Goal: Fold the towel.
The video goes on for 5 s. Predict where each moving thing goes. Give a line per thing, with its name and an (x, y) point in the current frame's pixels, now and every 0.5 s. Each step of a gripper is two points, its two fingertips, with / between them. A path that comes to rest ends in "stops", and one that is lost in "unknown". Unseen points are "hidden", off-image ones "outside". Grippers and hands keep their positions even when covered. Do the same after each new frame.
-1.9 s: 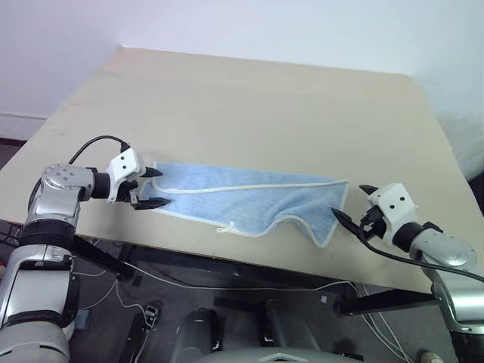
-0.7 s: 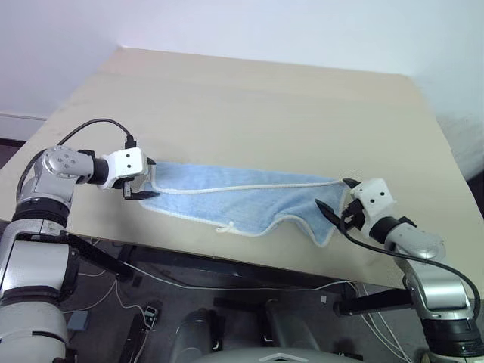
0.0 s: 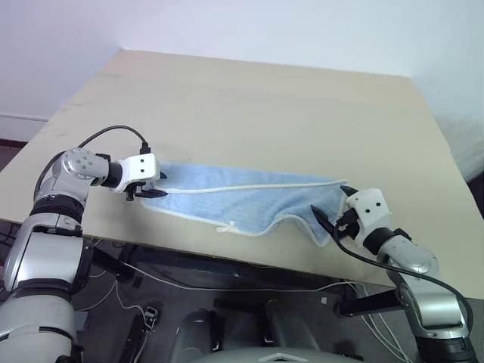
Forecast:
light blue towel: (248, 200) (248, 200) (248, 199) (247, 199) (248, 191) (257, 121) (254, 173) (258, 187) stops
left gripper: (167, 178)/(168, 194) (167, 174)/(169, 178) (167, 172)/(168, 176) (166, 170)/(167, 174) (167, 151)/(167, 153) (144, 87)/(144, 90) (144, 160)/(145, 163) (151, 161)/(154, 166) (167, 148)/(178, 159) (144, 126)/(169, 141) (199, 160)/(209, 183)
right gripper: (340, 186)/(310, 205) (341, 185)/(312, 204) (343, 177)/(324, 194) (345, 169)/(337, 184) (352, 160)/(350, 166) (389, 118)/(388, 123) (381, 184)/(379, 190) (371, 185)/(368, 192) (360, 178)/(350, 194) (392, 181)/(360, 195) (336, 216)/(337, 222)

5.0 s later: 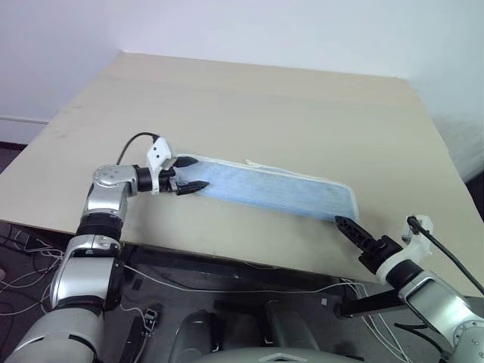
light blue towel: (256, 188) (256, 188) (268, 187) (285, 186) (273, 187) (271, 188) (271, 188) (275, 190) (271, 187) (255, 177) (284, 177)
left gripper: (199, 160)/(209, 183) (210, 175)/(219, 199) (215, 182)/(223, 206) (217, 184)/(226, 208) (220, 188)/(229, 211) (209, 189)/(222, 201) (220, 198)/(224, 201) (222, 183)/(220, 189) (210, 166)/(209, 170) (188, 138)/(189, 141) (306, 169)/(307, 171)
right gripper: (336, 216)/(337, 222) (336, 203)/(338, 219) (357, 199)/(358, 211) (368, 195)/(367, 201) (310, 198)/(308, 203) (316, 175)/(306, 181) (307, 181)/(303, 185) (315, 171)/(313, 173) (325, 166)/(323, 169) (332, 167)/(330, 170) (343, 172)/(341, 175)

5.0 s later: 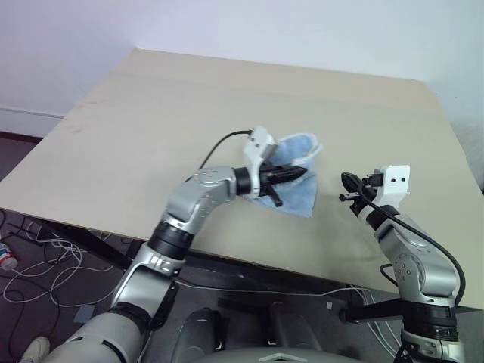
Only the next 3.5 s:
light blue towel: (284, 177) (287, 183) (289, 184) (288, 185) (288, 185) (281, 185) (278, 181) (398, 175)
left gripper: (306, 169)/(307, 171) (304, 179)/(315, 194) (280, 176)/(283, 182) (268, 175)/(268, 177) (219, 165)/(219, 167) (224, 170)/(224, 172) (228, 172)/(228, 174) (240, 172)/(240, 174)
right gripper: (343, 172)/(341, 175) (349, 170)/(347, 173) (316, 163)/(314, 166) (302, 180)/(301, 183) (309, 188)/(312, 197) (288, 191)/(290, 197) (293, 188)/(296, 194) (406, 177)/(406, 184)

